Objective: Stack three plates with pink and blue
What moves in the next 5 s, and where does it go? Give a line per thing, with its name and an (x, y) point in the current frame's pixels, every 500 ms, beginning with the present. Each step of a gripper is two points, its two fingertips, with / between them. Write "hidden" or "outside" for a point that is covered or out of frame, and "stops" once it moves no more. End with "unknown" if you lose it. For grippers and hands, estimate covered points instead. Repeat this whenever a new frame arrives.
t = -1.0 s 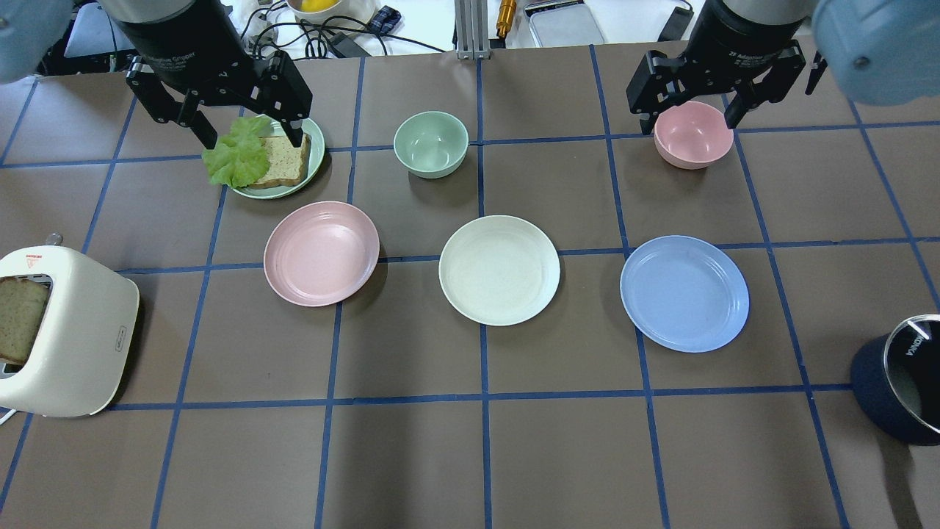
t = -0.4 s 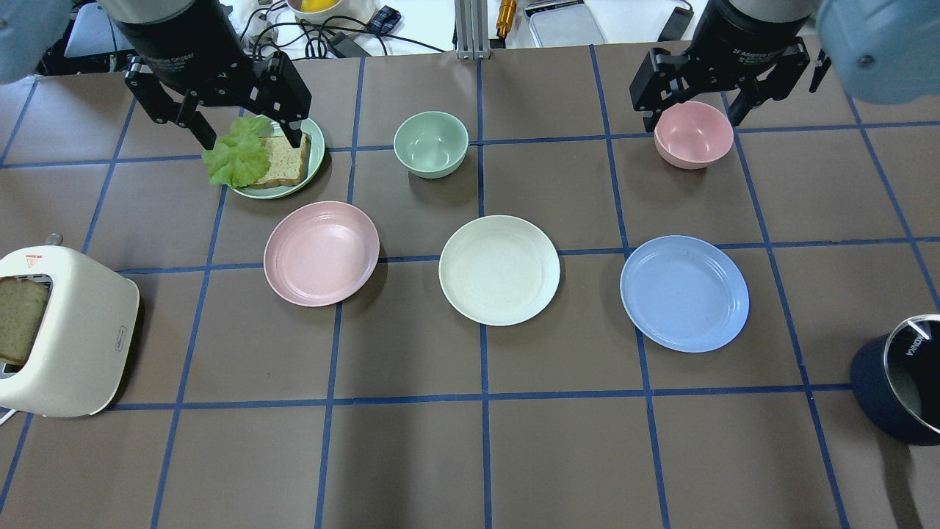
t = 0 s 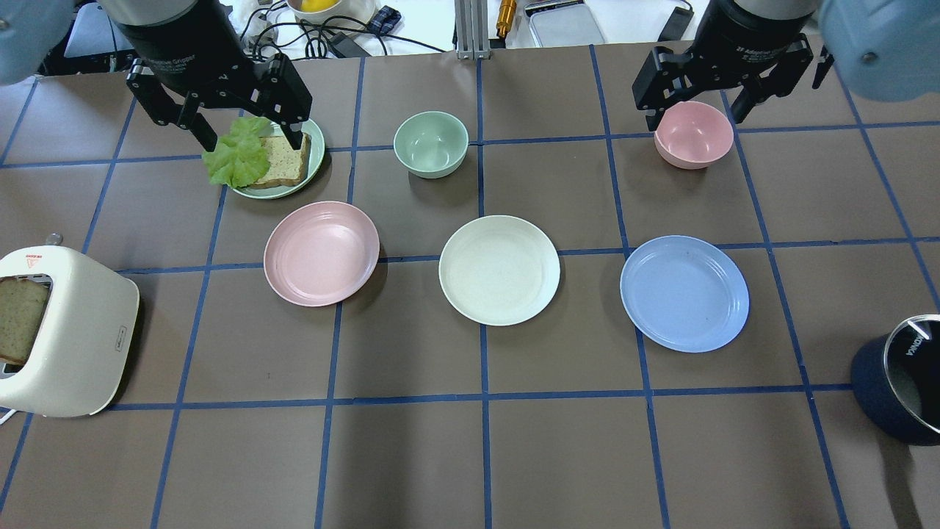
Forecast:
pink plate: (322, 253) (322, 253) (322, 253) (322, 253) (322, 253) (320, 247) (343, 225) (406, 222) (447, 235) (472, 251) (496, 267)
blue plate: (684, 294) (684, 294) (684, 294) (684, 294) (684, 294) (684, 294) (684, 294) (684, 294) (686, 289) (688, 282) (690, 274)
robot's left gripper: (218, 146)/(296, 144) (242, 169)/(314, 167) (284, 202)/(344, 201) (330, 229)/(382, 231) (356, 249)/(392, 251) (371, 251)/(373, 251) (394, 222)/(397, 222) (463, 206)/(465, 206) (522, 227)/(524, 227) (544, 246)/(547, 246) (538, 244)/(557, 243)
robot's right gripper: (654, 123)/(731, 117) (657, 120)/(735, 115) (681, 130)/(757, 132) (718, 184)/(783, 196) (727, 251)/(789, 254) (727, 269)/(783, 270) (731, 285)/(778, 284) (729, 289)/(772, 290) (734, 293)/(756, 294) (739, 292)/(741, 292) (749, 273)/(751, 273)

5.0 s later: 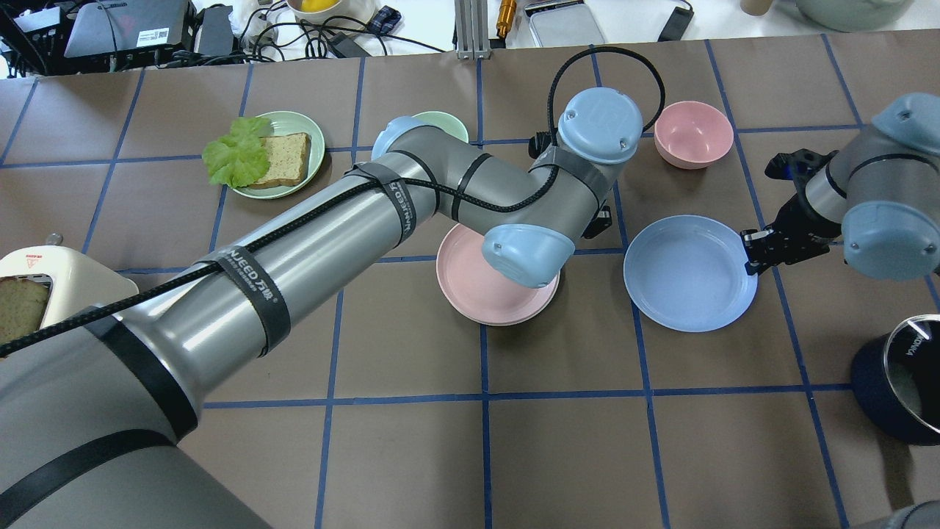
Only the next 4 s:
blue plate: (690, 273) (686, 236) (610, 214) (533, 228) (506, 248) (504, 260) stops
robot's left gripper: (535, 242)/(559, 241) (452, 209)/(510, 209) (362, 190)/(427, 185) (306, 178)/(376, 167) (255, 175)/(335, 166) (240, 195)/(319, 185) stops
robot's right gripper: (751, 269)/(753, 269) (754, 231)/(756, 231) (675, 217)/(677, 217) (584, 237)/(586, 238) (566, 258)/(568, 259) (559, 244)/(582, 254) (594, 172)/(650, 187) (654, 112)/(726, 111) (652, 107)/(729, 100)

